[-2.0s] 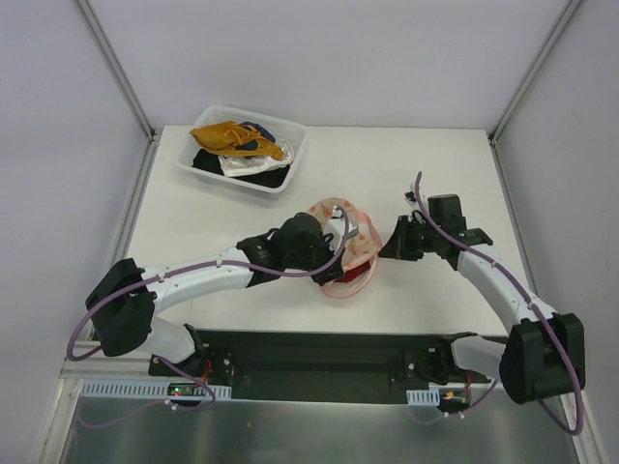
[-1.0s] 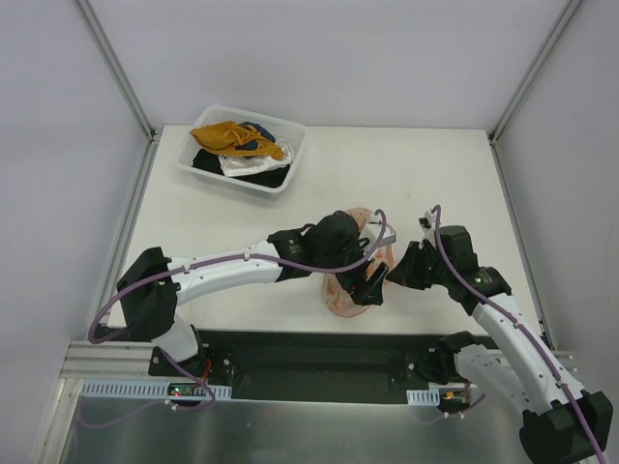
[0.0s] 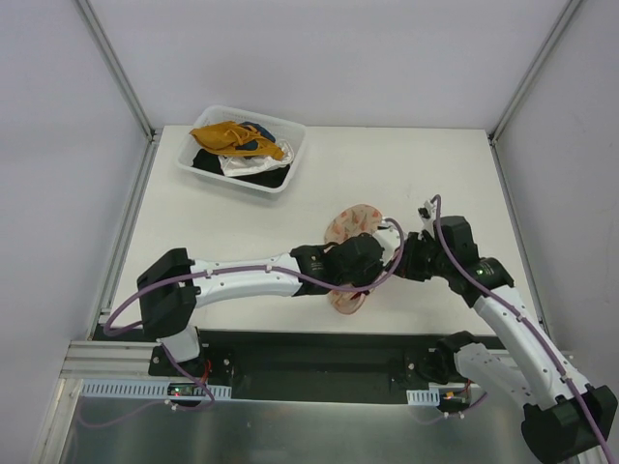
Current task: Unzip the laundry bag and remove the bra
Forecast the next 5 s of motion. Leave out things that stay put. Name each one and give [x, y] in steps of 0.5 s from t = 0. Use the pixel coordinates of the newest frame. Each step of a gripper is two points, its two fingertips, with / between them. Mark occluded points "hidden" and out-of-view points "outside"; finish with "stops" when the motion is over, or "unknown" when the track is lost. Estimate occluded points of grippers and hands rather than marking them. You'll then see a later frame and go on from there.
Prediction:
pink patterned laundry bag: [356, 258] [351, 259] [356, 255] [353, 271] [353, 274] [353, 275] [354, 281] [356, 274] [344, 264] [347, 251] [359, 254]
dark red bra: hidden hidden [362, 249] [354, 274] [354, 276] [354, 276] [353, 282] [352, 279] [340, 270] [341, 263] [356, 264]
robot's left gripper: [377, 276]/[378, 277] [342, 272]/[343, 272] [316, 249]/[327, 261] [349, 228]/[372, 256] [382, 242]/[403, 267] [385, 236]/[403, 257] [393, 251]/[406, 265] [391, 258]/[392, 259] [368, 244]/[368, 245] [358, 227]/[358, 228] [371, 209]/[397, 230]
robot's right gripper: [387, 268]/[387, 268] [397, 237]/[397, 237] [407, 229]/[407, 229] [401, 244]/[401, 244] [402, 245]/[402, 245] [404, 247]/[404, 247] [405, 246]/[405, 246] [415, 240]/[415, 240] [405, 222]/[405, 222] [388, 222]/[388, 222] [427, 213]/[450, 228]

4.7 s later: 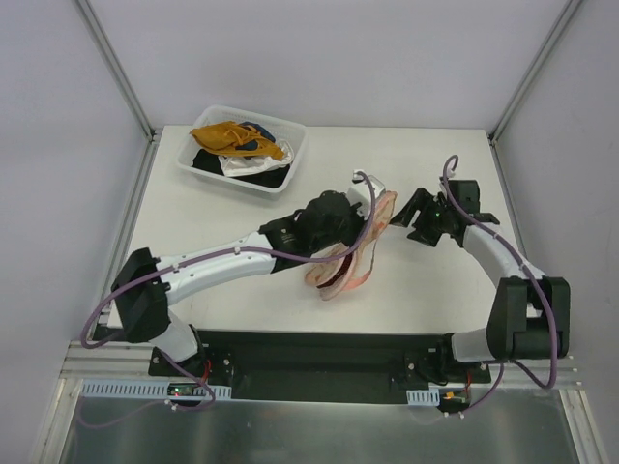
pink patterned laundry bag: [350, 248] [368, 258] [379, 264] [380, 263] [368, 252] [365, 252] [365, 252] [365, 252] [365, 252] [365, 252] [363, 245]
dark red bra: [343, 261] [367, 266] [381, 269] [381, 268] [378, 263] [377, 261] [379, 261] [379, 260] [379, 259] [366, 246] [327, 208]
robot's left gripper: [368, 221]/[370, 223] [361, 220]/[385, 242] [363, 260]/[378, 286] [363, 263]/[363, 264] [334, 203]/[347, 210] [325, 200]/[350, 208] [325, 215]/[354, 233] [377, 271]/[398, 298] [385, 264]/[403, 286] [377, 258]/[377, 259] [324, 176]/[325, 177]
robot's right gripper: [391, 221]/[409, 234] [428, 229]/[452, 243] [424, 240]/[448, 254] [424, 240]/[448, 254] [410, 244]/[433, 257] [385, 257]/[406, 266] [380, 244]/[402, 253] [452, 225]/[476, 244] [449, 231]/[472, 251] stops

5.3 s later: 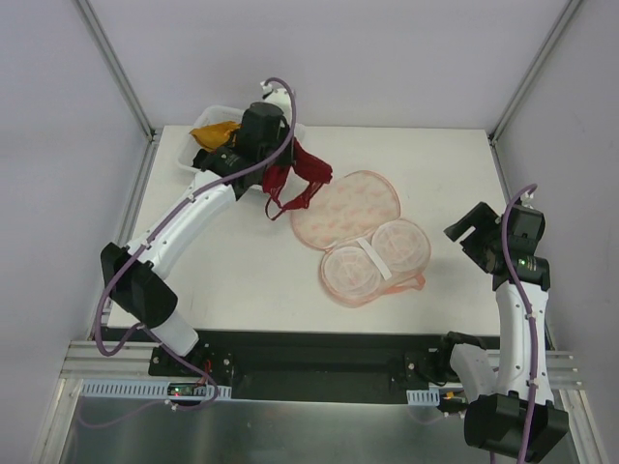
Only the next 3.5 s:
dark red bra: [295, 177] [268, 139] [256, 147] [258, 148] [264, 145] [262, 143] stops
robot's left gripper: [290, 147]/[291, 147] [243, 79]/[245, 79] [245, 145]/[246, 145] [248, 151]/[249, 151] [248, 141]/[252, 142] [226, 108]/[260, 114] [232, 168]/[269, 171] [222, 233]/[256, 232]
robot's right gripper: [448, 230]/[469, 250] [444, 232]/[465, 252] [441, 233]/[462, 252] [441, 233]/[460, 252] [441, 232]/[461, 251] [444, 228]/[465, 247] [441, 227]/[473, 245] [462, 236]/[499, 254]

